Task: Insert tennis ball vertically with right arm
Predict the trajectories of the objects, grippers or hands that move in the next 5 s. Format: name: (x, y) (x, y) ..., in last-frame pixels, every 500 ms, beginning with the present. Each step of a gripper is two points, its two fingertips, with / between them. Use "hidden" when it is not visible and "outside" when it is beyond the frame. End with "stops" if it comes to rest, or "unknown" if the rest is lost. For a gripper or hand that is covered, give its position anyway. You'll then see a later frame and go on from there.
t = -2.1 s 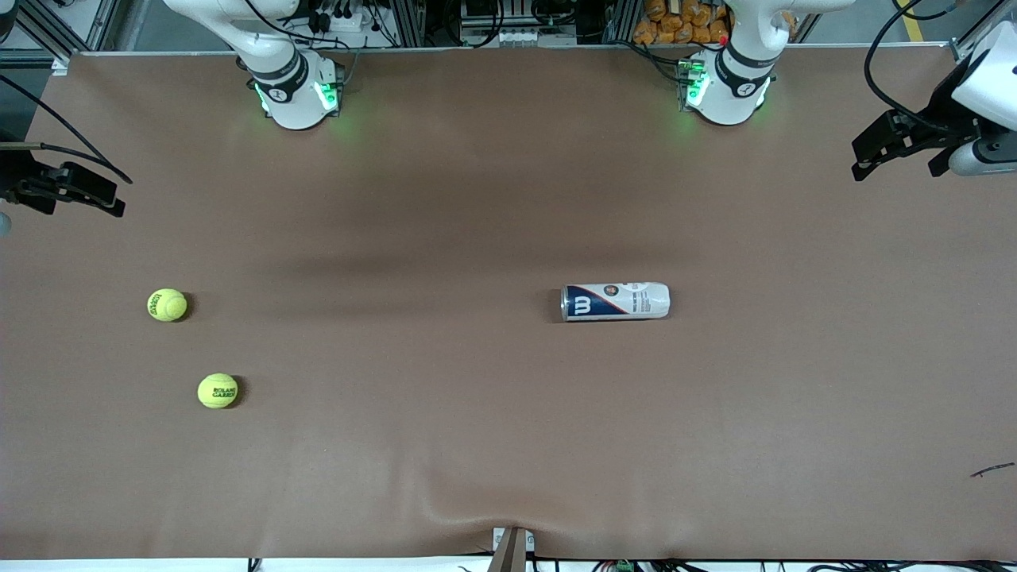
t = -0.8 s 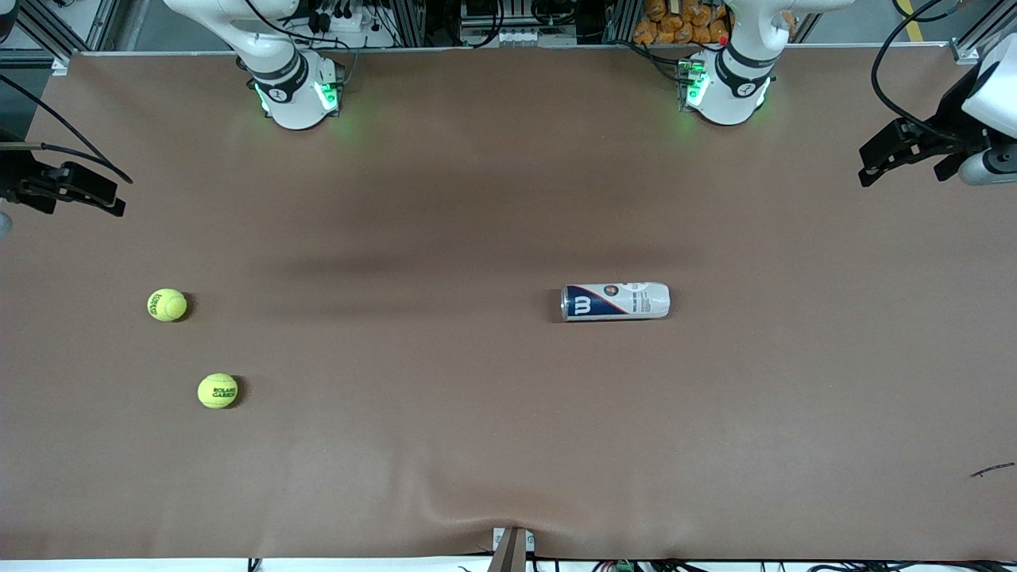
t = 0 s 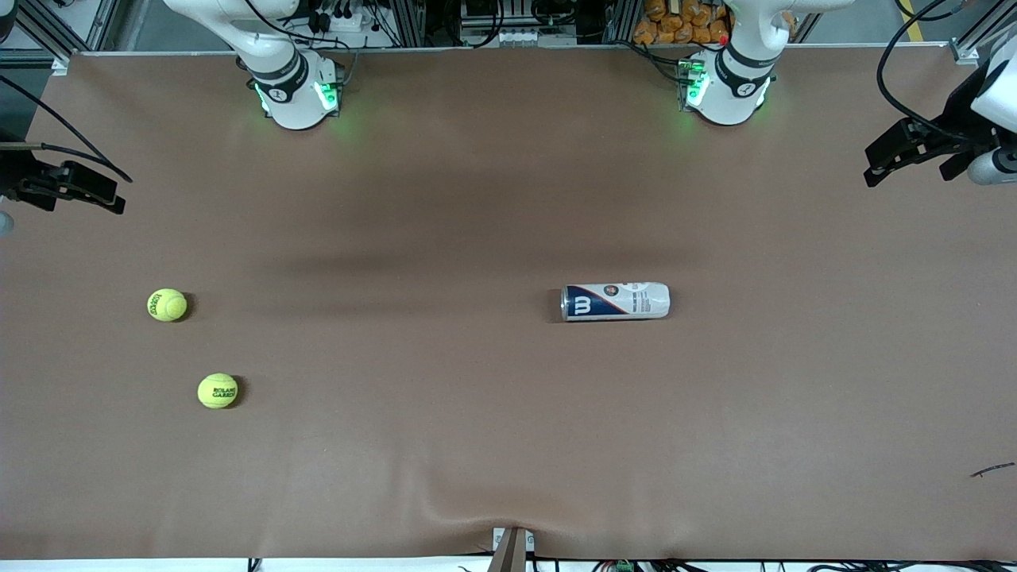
robot's left gripper: (870, 182)/(941, 174) (871, 181)/(941, 174) (868, 179)/(938, 172) (870, 175)/(941, 168) (866, 176)/(937, 170) (836, 186)/(906, 183) (721, 212)/(786, 222) (655, 229)/(701, 255) (640, 239)/(668, 275) (641, 259)/(647, 302) (637, 257)/(640, 299)

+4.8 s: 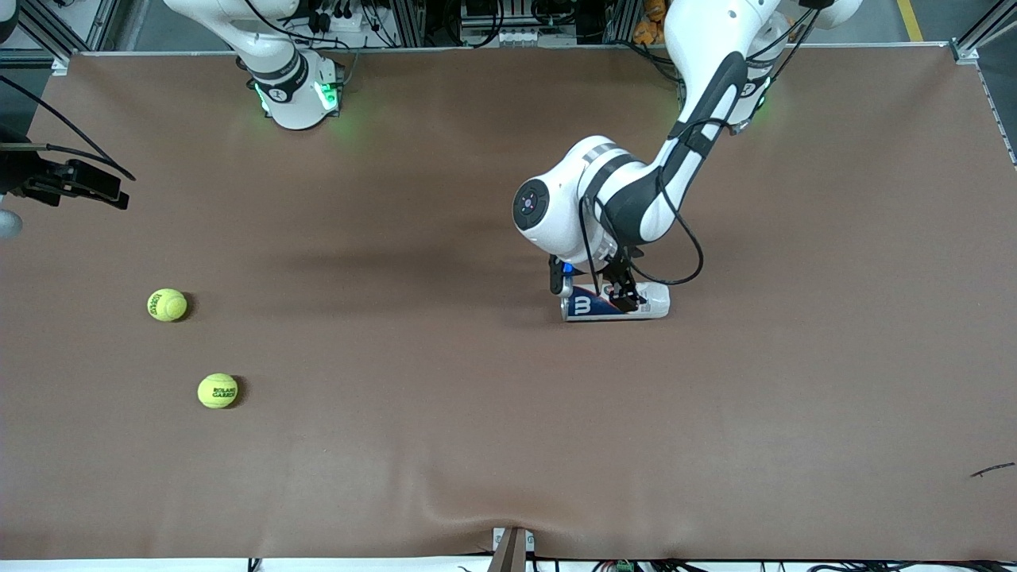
white and blue tennis ball can: (615, 302) (615, 302) (615, 302) (615, 302) (614, 298) (612, 298) (603, 304) (536, 300) (469, 295) (411, 285) (411, 291)
robot's left gripper: (638, 257)/(641, 300) (628, 261)/(632, 302) (625, 266)/(630, 306) (621, 272)/(626, 311) (620, 275)/(624, 314) (619, 281)/(622, 315) (610, 292)/(612, 318) (539, 291)/(541, 317) (470, 290)/(479, 313) (402, 284)/(419, 309) (406, 306)/(424, 331)
robot's right gripper: (61, 200)/(124, 203) (55, 199)/(118, 203) (57, 199)/(119, 203) (59, 200)/(121, 204) (62, 200)/(123, 204) (63, 200)/(124, 204) (63, 200)/(124, 204) (64, 200)/(125, 204) (65, 200)/(126, 204) (82, 218)/(140, 222) (95, 279)/(147, 278)

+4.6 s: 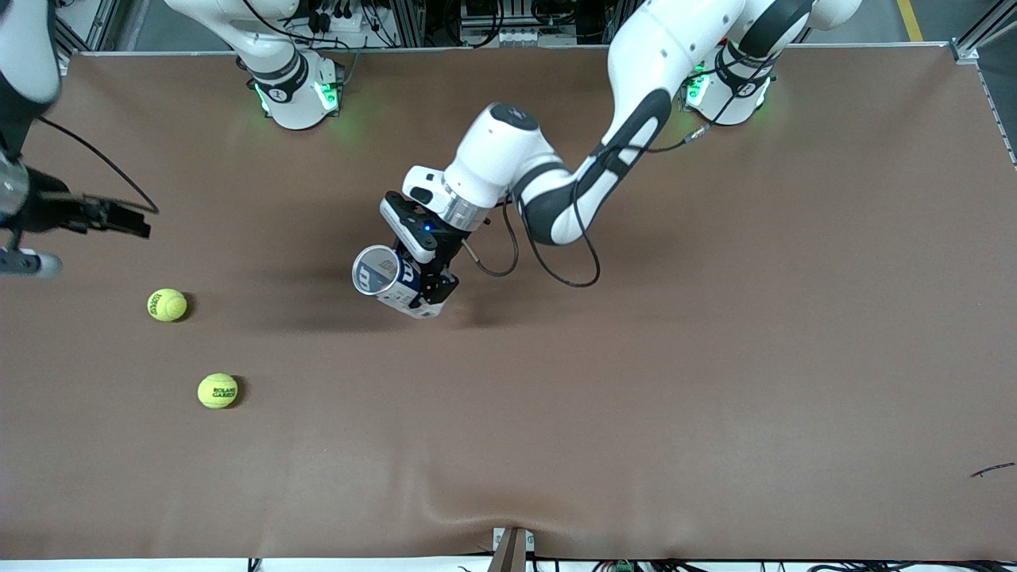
white and blue tennis ball can: (400, 283) (413, 293) (426, 304) (438, 314) stops
yellow tennis ball: (167, 305) (167, 305) (167, 305) (167, 305) (163, 306) (159, 307) (161, 306) (262, 304) (351, 304) (400, 304) (421, 301)
robot's left gripper: (392, 283)/(410, 308) (409, 308)/(427, 334) (422, 310)/(438, 336) stops
robot's right gripper: (89, 229)/(145, 233) (98, 287)/(148, 284) (124, 315)/(168, 306) (130, 304)/(171, 304) (144, 299)/(182, 302) (145, 308)/(173, 309) (149, 302)/(177, 302) (249, 293)/(271, 302) (361, 291)/(380, 307) (410, 289)/(431, 307) (408, 287)/(436, 312)

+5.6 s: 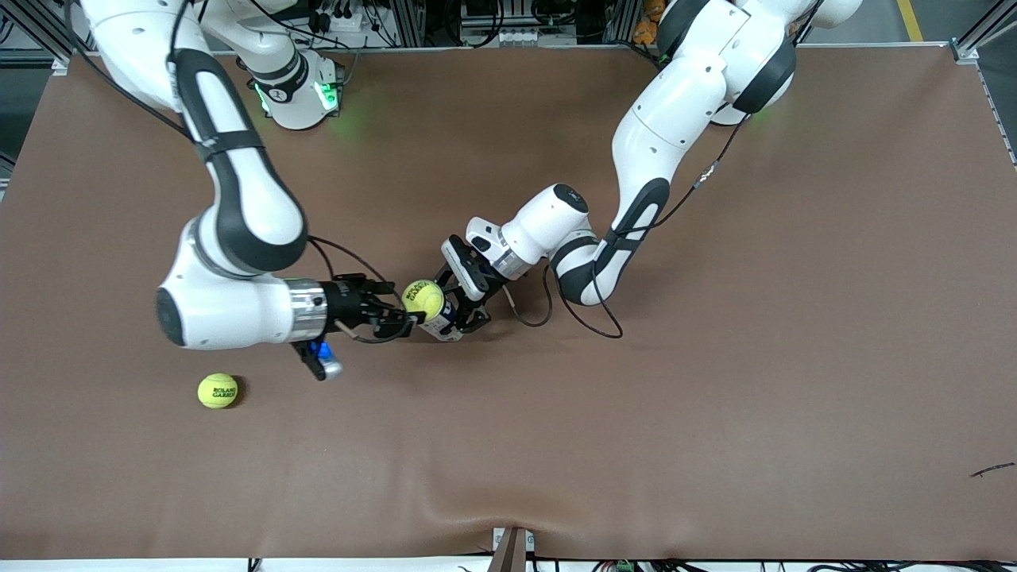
yellow tennis ball: (218, 391) (218, 391) (218, 391) (218, 391) (223, 389) (237, 383) (250, 378) (293, 349) (360, 302) (396, 283) (415, 285)
robot's right gripper: (393, 288)/(423, 315) (301, 307)/(338, 328) (212, 363)/(255, 371) (179, 389)/(226, 383) (190, 400)/(235, 393) (195, 399)/(226, 395) (217, 389)/(245, 386) (302, 349)/(330, 356) (348, 300)/(372, 316) (398, 273)/(425, 289) (403, 280)/(429, 296)

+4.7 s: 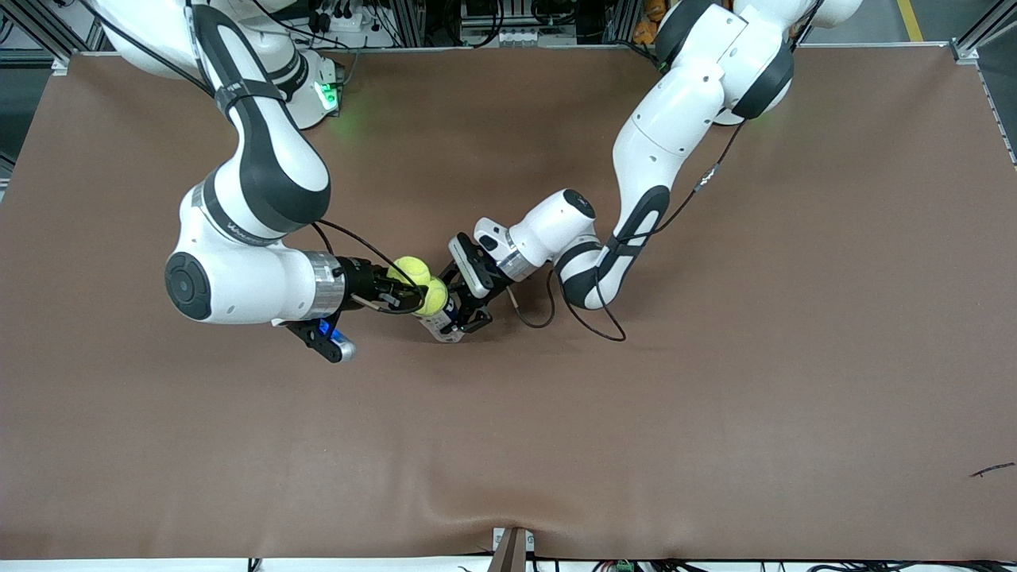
yellow tennis ball: (408, 278) (421, 291) (428, 297) (435, 303) (438, 310) stops
robot's left gripper: (429, 306)/(441, 332) (430, 308)/(442, 334) (430, 308)/(443, 334) (430, 305)/(444, 335) (430, 301)/(447, 338) (439, 304)/(458, 340) (458, 305)/(478, 339) (486, 319)/(510, 353) (518, 329)/(546, 360) (557, 362)/(593, 390) (586, 382)/(626, 405)
robot's right gripper: (398, 274)/(424, 290) (409, 287)/(435, 304) (411, 292)/(436, 308) (403, 291)/(439, 314) (365, 310)/(405, 330) (270, 320)/(321, 325) (145, 285)/(200, 279) (46, 228)/(105, 225) (11, 197)/(77, 197) (28, 191)/(92, 194) (35, 194)/(98, 197)

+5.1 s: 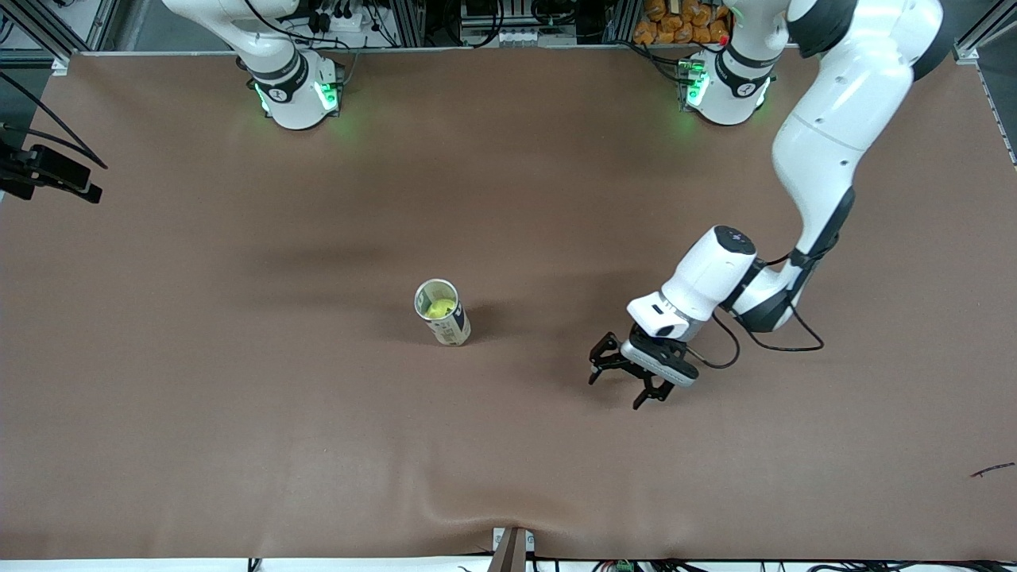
robot's left gripper: (592, 385)/(633, 407) (610, 379)/(655, 397) (638, 335)/(688, 351) (705, 291)/(762, 301) (757, 280)/(820, 285) (772, 284)/(836, 287) (781, 277)/(845, 272) (850, 226)/(920, 220) (874, 171)/(938, 165) (864, 134)/(931, 128) (867, 145)/(941, 138)
robot's right gripper: (34, 194)/(97, 197) (26, 204)/(89, 208) (38, 212)/(101, 214) (34, 218)/(97, 221) (34, 221)/(97, 224) (32, 221)/(95, 224) (35, 210)/(98, 213) (29, 209)/(93, 213) stops

